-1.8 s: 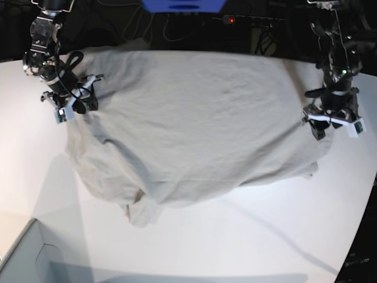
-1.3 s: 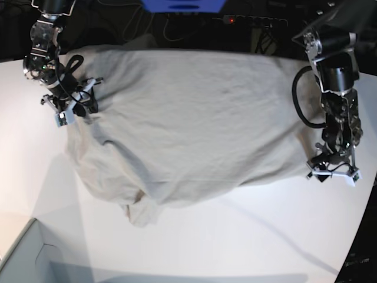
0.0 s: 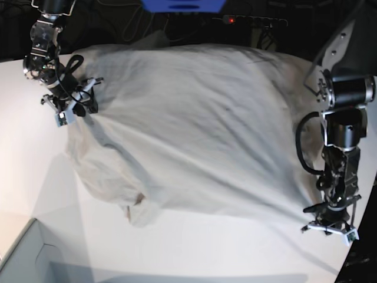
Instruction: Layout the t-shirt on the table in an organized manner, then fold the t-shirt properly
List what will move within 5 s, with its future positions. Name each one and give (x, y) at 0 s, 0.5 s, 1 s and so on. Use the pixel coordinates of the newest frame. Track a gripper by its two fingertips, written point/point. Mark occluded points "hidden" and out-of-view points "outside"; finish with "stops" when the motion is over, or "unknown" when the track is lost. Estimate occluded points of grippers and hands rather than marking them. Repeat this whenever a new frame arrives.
light grey t-shirt: (199, 129) (199, 128) (199, 127) (199, 127) (199, 124) (199, 124) (200, 124) (206, 120) (209, 119) stops
robot's left gripper: (329, 231)/(328, 232) (342, 204)/(316, 218) (316, 128)/(293, 141) (346, 101)/(326, 117) (346, 132)/(324, 149) (336, 120)/(316, 137) (339, 119)/(319, 135) (349, 115)/(329, 131) stops
robot's right gripper: (96, 105)/(86, 108) (95, 105)/(84, 108) (97, 112)/(87, 115) (97, 108)/(87, 111) (84, 108)/(73, 114) (110, 204)/(93, 206) (116, 193)/(100, 191) (113, 160)/(95, 161) (126, 179)/(107, 183) (126, 176)/(124, 176) (143, 201)/(143, 201)

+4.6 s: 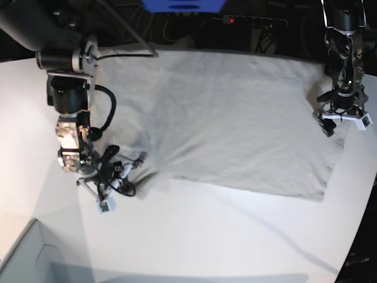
light grey t-shirt: (210, 119) (210, 120) (209, 121) (209, 121) (206, 130) (206, 131) (205, 133) (205, 134) (203, 141) (200, 142) (197, 143)
robot's left gripper: (348, 114)/(328, 131) (348, 114)/(328, 130) (348, 115)/(327, 131) (347, 115)/(326, 131) (343, 135)/(324, 154) (336, 173)/(319, 195) (344, 154)/(322, 171) (354, 96)/(336, 115) (345, 128)/(325, 145) (326, 152)/(304, 168) (318, 95)/(298, 113)
robot's right gripper: (126, 189)/(126, 189) (142, 209)/(140, 210) (128, 205)/(110, 212) (118, 132)/(117, 132) (120, 175)/(120, 175) (92, 209)/(87, 209) (88, 172)/(87, 172) (104, 122)/(103, 122) (93, 164)/(93, 164) (83, 170)/(82, 170) (84, 165)/(83, 165)

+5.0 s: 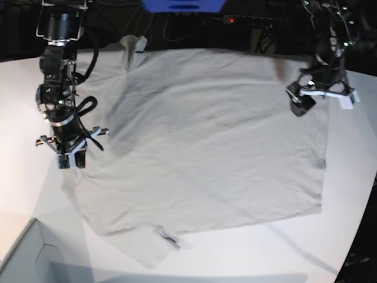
light grey t-shirt: (197, 143) (198, 145) (199, 146) (200, 147) (201, 148) (201, 149) (201, 149) (204, 147) (206, 145) (203, 144) (201, 144)
robot's left gripper: (318, 95)/(298, 113) (306, 105)/(306, 105) (324, 140)/(324, 140) (324, 125)/(324, 125) (347, 85)/(344, 88) (353, 79)/(350, 81) (355, 72)/(341, 81) (348, 74)/(339, 79) (341, 81)/(340, 81) stops
robot's right gripper: (84, 165)/(83, 165) (85, 156)/(84, 156) (87, 142)/(86, 142) (100, 107)/(100, 107) (97, 107)/(96, 107) (99, 91)/(85, 94) (102, 76)/(82, 79) (100, 70)/(78, 73) (109, 59)/(85, 63) (119, 51)/(96, 54) (101, 56)/(100, 56)

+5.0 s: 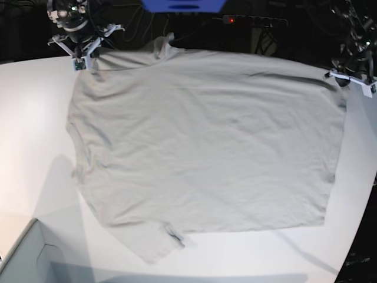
light grey t-shirt: (201, 144) (200, 148) (199, 156) (198, 170) (197, 174) stops
robot's left gripper: (342, 83)/(342, 83) (348, 96)/(347, 97) (351, 124)/(350, 125) (347, 141)/(347, 142) (337, 154)/(337, 155) (345, 162)/(332, 172) (351, 130)/(337, 141) (350, 129)/(337, 140) (351, 129)/(338, 140) (352, 128)/(334, 142) (329, 136)/(325, 139)
robot's right gripper: (101, 56)/(100, 56) (100, 84)/(99, 84) (95, 116)/(93, 116) (89, 151)/(88, 151) (92, 161)/(91, 161) (96, 162)/(85, 163) (104, 120)/(86, 123) (104, 109)/(103, 109) (106, 179)/(105, 180) (100, 171)/(79, 174) (86, 128)/(65, 131)

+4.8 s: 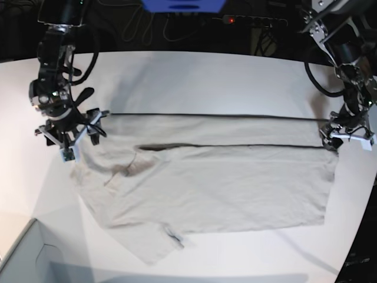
light grey t-shirt: (196, 175) (195, 174) (195, 176) (197, 177) (198, 159) (197, 137) (196, 131) stops
robot's left gripper: (343, 129)/(327, 144) (324, 139)/(323, 140) (333, 142)/(333, 142) (350, 178)/(349, 179) (340, 130)/(340, 130) (341, 99)/(340, 100) (338, 96)/(337, 97) (340, 89)/(332, 92) (367, 120)/(349, 133) (360, 165)/(342, 177) (345, 159)/(327, 170)
robot's right gripper: (95, 143)/(74, 147) (80, 132)/(60, 133) (70, 139)/(68, 140) (59, 177)/(57, 177) (73, 105)/(71, 106) (85, 68)/(83, 69) (73, 67)/(71, 67) (77, 66)/(61, 70) (77, 154)/(54, 158) (85, 187)/(68, 185) (104, 177)/(87, 176)

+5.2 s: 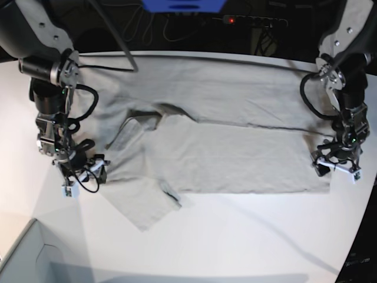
light grey t-shirt: (198, 131) (198, 131) (198, 124) (197, 111) (197, 106) (197, 106) (197, 106) (197, 106) (197, 106) (199, 106) (209, 118)
robot's left gripper: (340, 162)/(321, 172) (334, 159)/(323, 164) (330, 155)/(329, 155) (338, 146)/(338, 146) (338, 131)/(334, 133) (353, 148)/(340, 156) (334, 158)/(321, 166) (338, 156)/(329, 162) (331, 159)/(330, 160) (331, 160)/(330, 160) (342, 188)/(341, 188)
robot's right gripper: (105, 177)/(90, 176) (98, 173)/(97, 173) (97, 151)/(96, 151) (79, 158)/(78, 159) (86, 130)/(83, 130) (86, 154)/(67, 156) (101, 161)/(82, 163) (109, 164)/(92, 166) (112, 166)/(96, 168) (115, 168)/(114, 168) (102, 198)/(101, 199)

